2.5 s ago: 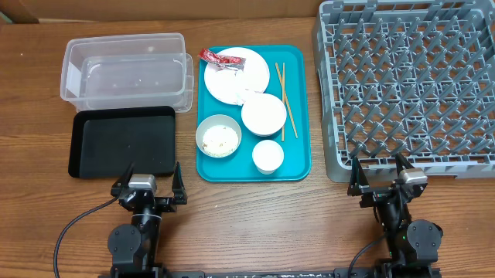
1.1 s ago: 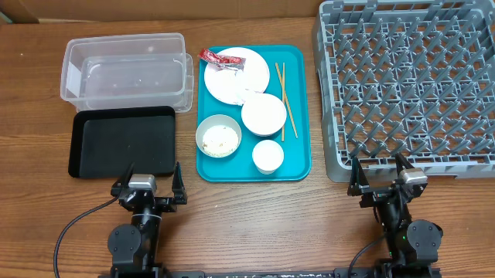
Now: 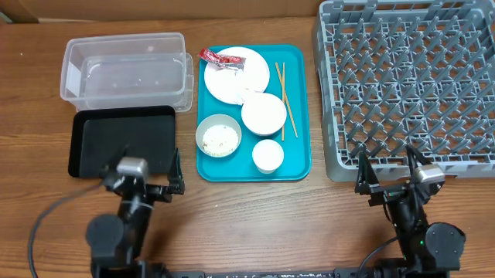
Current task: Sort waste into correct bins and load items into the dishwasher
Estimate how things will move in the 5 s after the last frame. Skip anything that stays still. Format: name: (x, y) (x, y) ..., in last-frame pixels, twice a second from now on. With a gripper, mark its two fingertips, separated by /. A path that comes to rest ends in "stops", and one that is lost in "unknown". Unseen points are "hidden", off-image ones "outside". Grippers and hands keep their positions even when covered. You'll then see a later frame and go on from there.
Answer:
crumpled white napkin: (236, 83) (236, 83) (236, 83) (236, 83) (236, 83) (234, 85) (233, 86) (231, 88) (227, 86) (214, 77) (172, 74)
robot's left gripper: (131, 145)/(176, 149) (137, 72)/(181, 76) (193, 42)/(231, 48) (227, 70)/(260, 69) (214, 80)/(246, 72) (220, 84)/(239, 79) (229, 86)/(229, 86) (232, 88)/(232, 88) (230, 86)/(231, 86) (221, 68)/(221, 68) (138, 61)/(138, 61)
robot's right gripper: (362, 152)/(406, 145) (367, 118)/(413, 112) (347, 95)/(387, 90) (344, 106)/(382, 103) (342, 109)/(379, 107) stops

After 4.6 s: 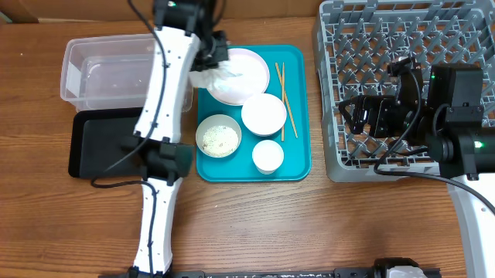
crumpled white napkin: (212, 75) (162, 74) (145, 77) stops
grey bowl: (218, 136) (218, 136) (218, 136) (218, 136) (218, 136) (218, 136) (217, 137) (215, 141) (179, 123) (155, 133) (139, 139)
white rice: (220, 141) (220, 141) (220, 141) (220, 141) (220, 141) (220, 141) (219, 142) (217, 145) (179, 127) (152, 138) (136, 154)
robot's left gripper: (211, 66)/(211, 66) (129, 59)/(129, 59) (120, 75)/(144, 59) (144, 43)/(173, 32) (224, 108)/(252, 112) (238, 138)/(252, 141) (239, 147)/(244, 148) (235, 147)/(235, 147) (201, 122)/(201, 122) (171, 128)/(171, 128) (143, 132)/(143, 132)

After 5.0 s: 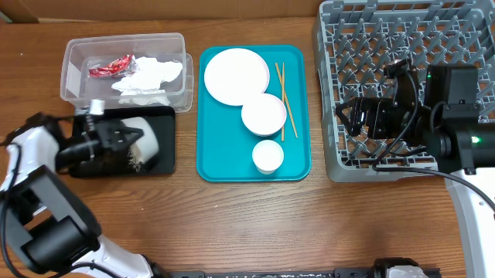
grey bowl: (139, 139) (130, 131) (122, 122) (147, 118) (181, 115) (206, 120) (219, 139) stops
white rice: (136, 154) (128, 155) (120, 155) stops
white cup: (268, 157) (268, 157) (268, 157) (268, 157) (268, 157) (268, 157) (268, 157) (268, 157) (268, 157) (267, 158) (266, 141)
robot's left gripper: (143, 132)/(143, 132) (117, 117)/(116, 117) (112, 112)/(112, 112) (112, 111)/(112, 111) (152, 98)/(152, 98) (235, 131)/(235, 131) (234, 147)/(243, 150) (237, 127)/(259, 133) (249, 145)/(265, 153) (252, 151)/(259, 154) (253, 154)/(253, 154)

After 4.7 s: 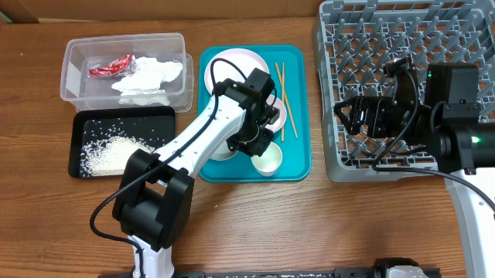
white cup: (267, 158) (266, 127) (265, 101) (264, 92) (263, 86) (264, 87) (261, 87) (298, 83) (347, 98) (371, 131) (360, 145)
robot's left gripper: (254, 152)/(255, 152) (258, 133)/(258, 133) (251, 98)/(251, 98) (253, 92)/(253, 91) (253, 91)/(253, 91) (253, 91)/(253, 91) (253, 91)/(253, 91) (252, 94)/(252, 87) (242, 96)/(246, 91) (212, 111)/(226, 106) (198, 94)/(218, 93)
robot's right gripper: (336, 109)/(371, 108) (332, 103)/(365, 105) (304, 88)/(314, 88) (269, 103)/(275, 91) (268, 96)/(273, 83) (268, 95)/(273, 84) (267, 94)/(271, 86) (285, 87)/(290, 82) (355, 94)/(374, 104) (367, 125)/(391, 136) (353, 135)/(377, 144)

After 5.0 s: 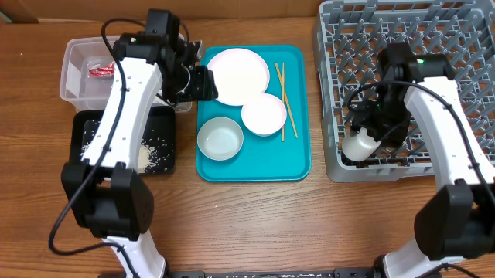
white cup: (360, 144) (356, 154) stops
pale pink bowl: (264, 114) (264, 114) (264, 114) (264, 114) (264, 114) (274, 106) hidden hidden (377, 31) (366, 31) (371, 29)
robot's left gripper: (198, 96)/(217, 94) (197, 92)/(219, 93) (178, 66)/(205, 68) (148, 68)/(191, 62) stops
robot's right gripper: (354, 135)/(377, 144) (347, 130)/(382, 144) (298, 87)/(323, 94) (277, 118)/(296, 124) (282, 124)/(288, 126) (297, 109)/(297, 109) (384, 21)/(385, 21) (398, 27)/(398, 27) (382, 35)/(382, 35) (378, 34)/(378, 34) (384, 31)/(384, 31)

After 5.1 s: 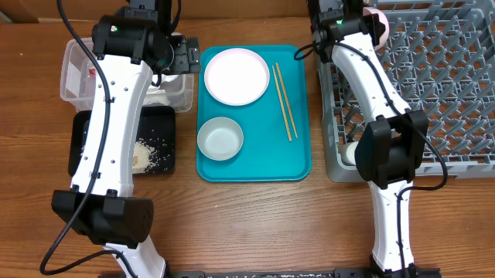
grey bowl: (220, 139) (220, 139) (220, 139) (220, 139) (222, 138) (231, 133) (264, 123) (326, 103) (387, 83) (390, 80) (379, 81)
pale pink bowl: (373, 29) (366, 33) (348, 56) stops
robot's right gripper: (384, 32)/(384, 32) (375, 39)/(377, 38) (334, 56)/(357, 48) (278, 61)/(316, 57) (238, 114)/(261, 117) (249, 136)/(249, 136) (301, 112)/(301, 112) (423, 77)/(423, 77) (412, 92)/(412, 92) (404, 99)/(404, 99) (384, 100)/(384, 100)

